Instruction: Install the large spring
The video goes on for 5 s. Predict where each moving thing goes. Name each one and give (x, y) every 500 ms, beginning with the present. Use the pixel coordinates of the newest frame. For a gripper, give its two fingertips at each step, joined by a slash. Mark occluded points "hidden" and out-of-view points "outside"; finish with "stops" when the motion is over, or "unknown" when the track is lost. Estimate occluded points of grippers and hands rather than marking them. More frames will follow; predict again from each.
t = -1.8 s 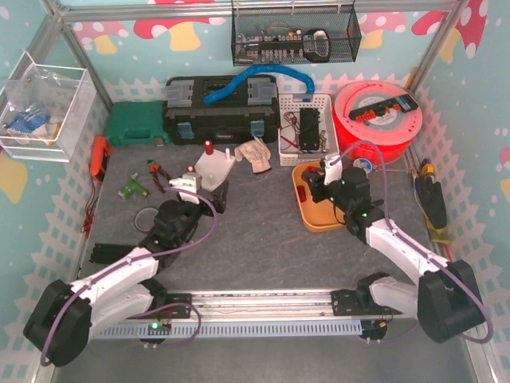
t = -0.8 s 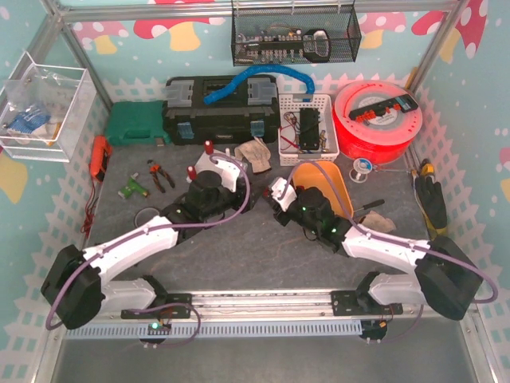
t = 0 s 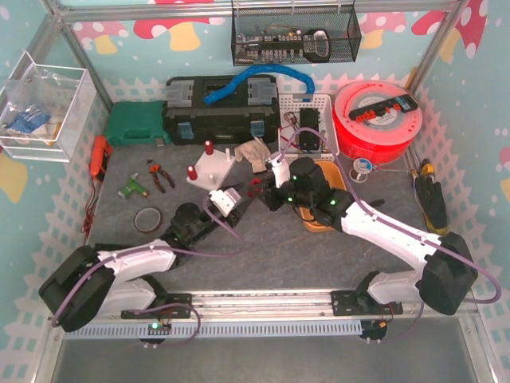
red coil spring: (254, 188) (254, 188) (255, 188) (254, 188) (252, 184) (252, 181) (249, 181) (240, 178) (227, 176) (213, 173) (206, 171)
robot's left gripper: (245, 184)/(256, 196) (252, 186)/(258, 193) (252, 186)/(259, 194) (251, 187)/(258, 194) (252, 186)/(258, 193) (250, 183)/(257, 190) (251, 185)/(257, 191) (234, 175)/(241, 179) (208, 173)/(215, 173) stops
robot's right gripper: (251, 188)/(257, 183) (249, 190)/(256, 186) (248, 192)/(257, 186) (248, 190)/(256, 185) (250, 188)/(255, 184) (247, 186)/(253, 181) (247, 187)/(253, 182) (250, 167)/(278, 153) (286, 175)/(317, 164) (293, 183)/(324, 171) (292, 186)/(323, 173)

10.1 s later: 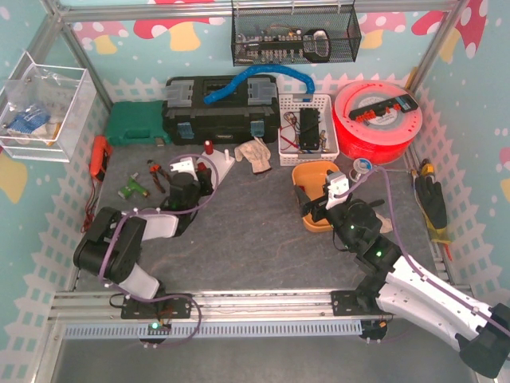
red coil spring: (202, 169) (203, 170) (211, 175) (216, 181) (217, 183) (217, 184) (217, 184) (217, 184) (217, 184) (217, 184) hidden
robot's left gripper: (203, 171)/(209, 170) (203, 172)/(210, 170) (211, 175)/(217, 174) (209, 179)/(222, 178) (210, 155)/(237, 156) (213, 171)/(238, 176) (206, 173)/(232, 176) (205, 173)/(231, 176) (202, 172)/(229, 175) (200, 172)/(227, 174) (196, 171)/(222, 172)
robot's right gripper: (296, 186)/(327, 172) (296, 186)/(327, 172) (296, 186)/(327, 172) (296, 186)/(326, 173) (302, 177)/(331, 171) (314, 183)/(325, 183) (303, 192)/(314, 192) (299, 196)/(311, 195) (302, 194)/(314, 192) (305, 195)/(315, 193) (310, 192)/(318, 190)

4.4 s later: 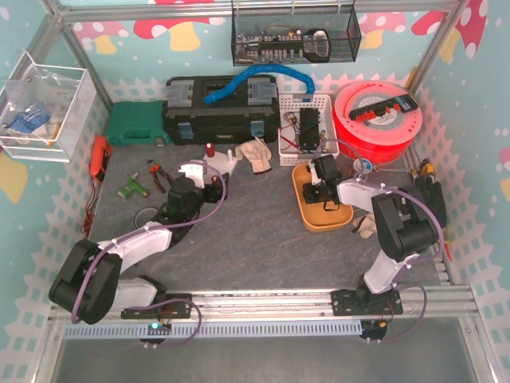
red coil spring: hidden hidden (284, 188) (275, 194) (268, 197) (267, 198) (266, 197) hidden hidden hidden hidden
robot's left gripper: (201, 172)/(228, 174) (195, 171)/(222, 172) (210, 171)/(228, 173) (238, 180)/(252, 186) (260, 186)/(272, 191) (265, 190)/(272, 193) (264, 189)/(269, 191) (240, 164)/(247, 165) (224, 146)/(232, 147) (225, 141)/(233, 141) (225, 142)/(233, 142)
robot's right gripper: (304, 195)/(315, 193) (309, 195)/(317, 194) (291, 184)/(298, 180) (271, 200)/(277, 193) (264, 202)/(269, 194) (263, 202)/(269, 194) (262, 203)/(274, 189) (270, 193)/(296, 174) (288, 190)/(318, 178) stops

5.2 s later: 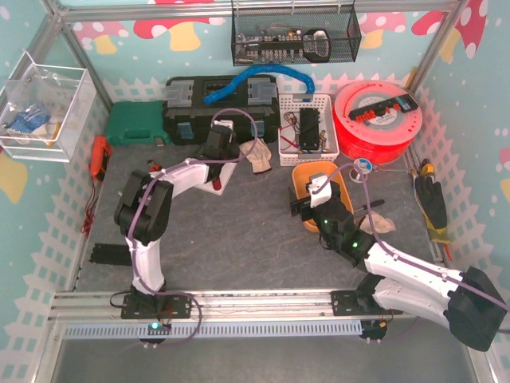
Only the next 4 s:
robot's left gripper: (226, 144)/(234, 144) (222, 144)/(234, 144) (214, 142)/(231, 142) (191, 154)/(219, 157) (158, 170)/(188, 170) (162, 170)/(191, 174) (158, 168)/(187, 170) (157, 169)/(186, 170) unknown
robot's right gripper: (290, 189)/(320, 178) (289, 190)/(318, 179) (291, 186)/(321, 177) (327, 159)/(359, 158) (342, 171)/(373, 169) (348, 176)/(378, 175) (349, 172)/(380, 171) (349, 173)/(380, 172) unknown

